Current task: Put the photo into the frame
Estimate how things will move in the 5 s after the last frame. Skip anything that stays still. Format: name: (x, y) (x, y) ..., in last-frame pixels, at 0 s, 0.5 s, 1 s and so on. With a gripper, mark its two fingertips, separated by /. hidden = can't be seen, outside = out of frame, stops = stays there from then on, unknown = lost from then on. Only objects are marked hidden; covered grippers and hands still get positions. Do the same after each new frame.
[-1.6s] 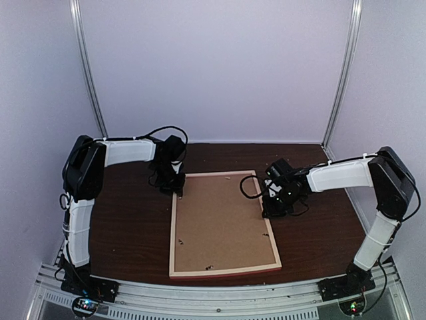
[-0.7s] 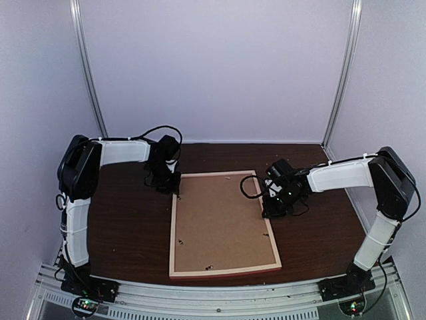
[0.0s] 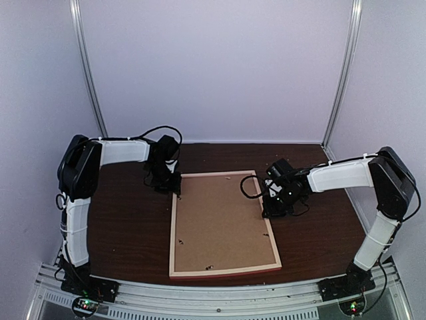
robot's left gripper: (169, 195)/(180, 195) (174, 196)/(184, 196) (174, 197)/(181, 197) (174, 197)/(179, 197) (172, 198)/(181, 198) (164, 212)/(178, 213) (167, 231)/(183, 236) (168, 236)/(183, 241) (169, 241)/(179, 243) (170, 243)/(177, 244) (167, 244)/(178, 245)

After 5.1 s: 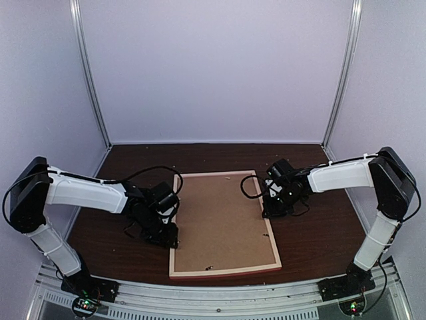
robot's left gripper: (163, 244)/(177, 246) (161, 236)/(176, 239) (162, 232)/(176, 236) (162, 234)/(177, 238) (164, 237)/(178, 241) (165, 242)/(179, 246) (168, 240)/(183, 245) (170, 239)/(183, 243) (170, 238)/(183, 242) stops

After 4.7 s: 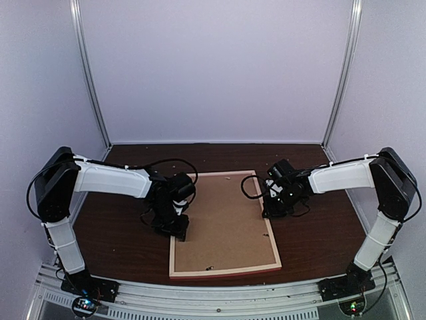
wooden picture frame: (220, 221) (220, 221) (220, 221) (220, 221) (220, 221) (220, 221) (219, 221) (218, 222) (218, 222) (216, 221) (213, 214)
robot's left gripper: (171, 236)/(183, 239) (171, 236)/(180, 238) (171, 237)/(179, 238) (170, 236)/(182, 237) (171, 235)/(182, 236) (171, 236)/(178, 236) (170, 238)/(177, 239) (166, 240)/(174, 242) (158, 227)/(171, 229) (161, 198)/(176, 200) (164, 181)/(180, 186)
robot's right gripper: (263, 217)/(267, 217) (263, 217)/(267, 217) (263, 217)/(267, 217) (263, 217)/(267, 217) (263, 217)/(267, 217) (263, 217)/(267, 217) (263, 217)/(267, 217) (261, 216)/(265, 216) (261, 216)/(264, 216) (260, 213)/(263, 213) (253, 199)/(257, 198)

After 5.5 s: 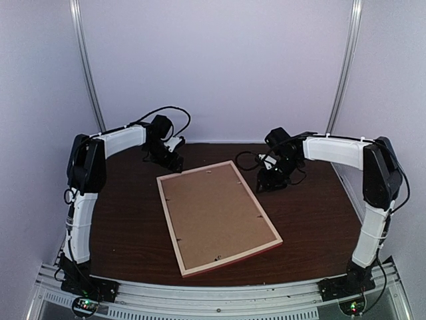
wooden picture frame: (213, 213) (213, 213) (214, 212) (213, 208) (214, 213) (222, 221) stops
robot's left gripper: (168, 165)/(182, 172) (174, 172)/(185, 177) (173, 176)/(178, 178) (155, 191)/(160, 191) (147, 214)/(153, 214) (149, 240)/(160, 241) (146, 216)/(165, 220) (153, 202)/(170, 207) (161, 201)/(178, 205) (164, 202)/(177, 205) (164, 204)/(175, 206)
robot's right gripper: (257, 192)/(267, 191) (264, 200)/(275, 200) (265, 205)/(277, 205) (268, 206)/(283, 206) (269, 213)/(285, 214) (274, 214)/(284, 213) (279, 210)/(283, 209) stops

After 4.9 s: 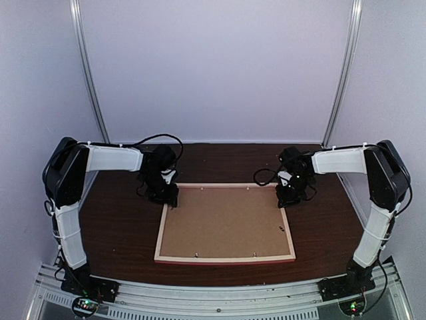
robot's left gripper: (163, 204)/(176, 206) (164, 204)/(172, 205) (162, 209)/(169, 210) (157, 210)/(167, 211) (156, 208)/(170, 209) (162, 210)/(172, 211) (163, 209)/(171, 210) (164, 209)/(170, 210) stops

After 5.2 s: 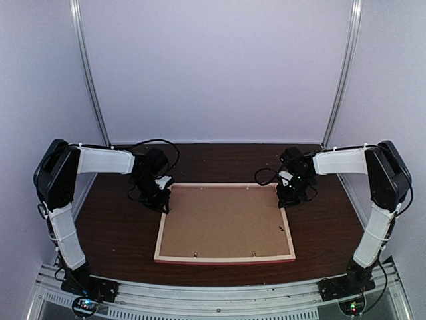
robot's left gripper: (163, 211)/(167, 212) (161, 206)/(170, 207) (161, 198)/(171, 199) (156, 203)/(166, 205) (157, 205)/(167, 208) (159, 209)/(169, 212) (160, 212)/(170, 214) (162, 209)/(173, 211) (162, 206)/(172, 208) stops

